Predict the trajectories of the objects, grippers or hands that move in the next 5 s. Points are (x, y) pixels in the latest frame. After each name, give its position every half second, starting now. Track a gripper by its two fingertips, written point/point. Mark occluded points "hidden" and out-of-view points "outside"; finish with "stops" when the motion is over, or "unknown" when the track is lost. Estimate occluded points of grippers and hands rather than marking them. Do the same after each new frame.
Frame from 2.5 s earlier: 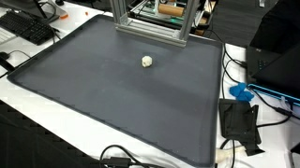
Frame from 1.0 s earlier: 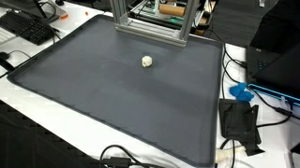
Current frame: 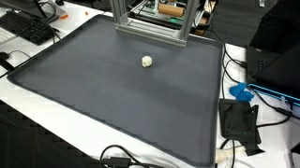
wooden roller with handle: (171, 8) (171, 8) (172, 8) (172, 8) (172, 8) (171, 15) (170, 22) (158, 36) (148, 48) (145, 52) (144, 54)
black robot gripper: outside outside outside outside outside outside outside outside (143, 22)/(160, 25) (139, 28)/(156, 31) (137, 30)/(153, 34)

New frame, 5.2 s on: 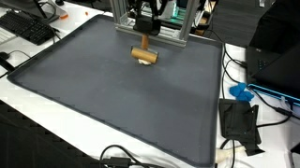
black robot gripper: (138, 27)/(154, 31) (140, 26)/(155, 30) (141, 25)/(156, 29) (142, 25)/(155, 30) (142, 25)/(155, 31) (141, 26)/(153, 32) (142, 27)/(153, 33) (145, 28)/(157, 34) (145, 28)/(157, 35) (142, 29)/(153, 35) (140, 30)/(151, 37)

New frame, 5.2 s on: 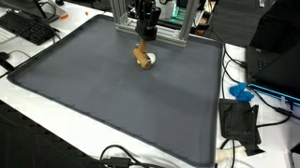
wooden roller with handle: (142, 55) (153, 50) (158, 50) (149, 53) (143, 56) (142, 57) (145, 55) (148, 54) (154, 51) (156, 50) (158, 49)
black robot gripper: (140, 31)/(150, 38) (149, 29)/(161, 35) (154, 28)/(165, 35) (146, 31)/(158, 38) (141, 33)/(152, 40) (139, 34)/(150, 41) (142, 33)/(154, 40) (146, 31)/(158, 38) (152, 29)/(164, 36) (153, 29)/(166, 36) (155, 28)/(167, 35)

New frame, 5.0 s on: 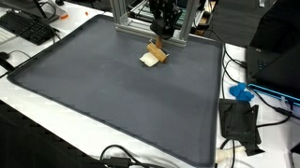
wooden roller with handle: (158, 49) (149, 54) (144, 57) (147, 55) (149, 53) (154, 50) (160, 45) (161, 43) (161, 36) (162, 29) (165, 18)
black robot gripper: (155, 28)/(167, 35) (148, 30)/(161, 37) (142, 33)/(155, 40) (144, 32)/(157, 38) (147, 30)/(159, 37) (150, 27)/(163, 34) (155, 25)/(168, 32) (156, 23)/(169, 29) (156, 13)/(170, 18) (156, 3)/(171, 7) outside

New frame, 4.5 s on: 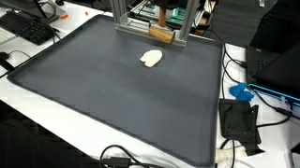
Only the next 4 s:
wooden roller with handle: (162, 28) (165, 17) (169, 5) (171, 4) (172, 6) (172, 8) stops

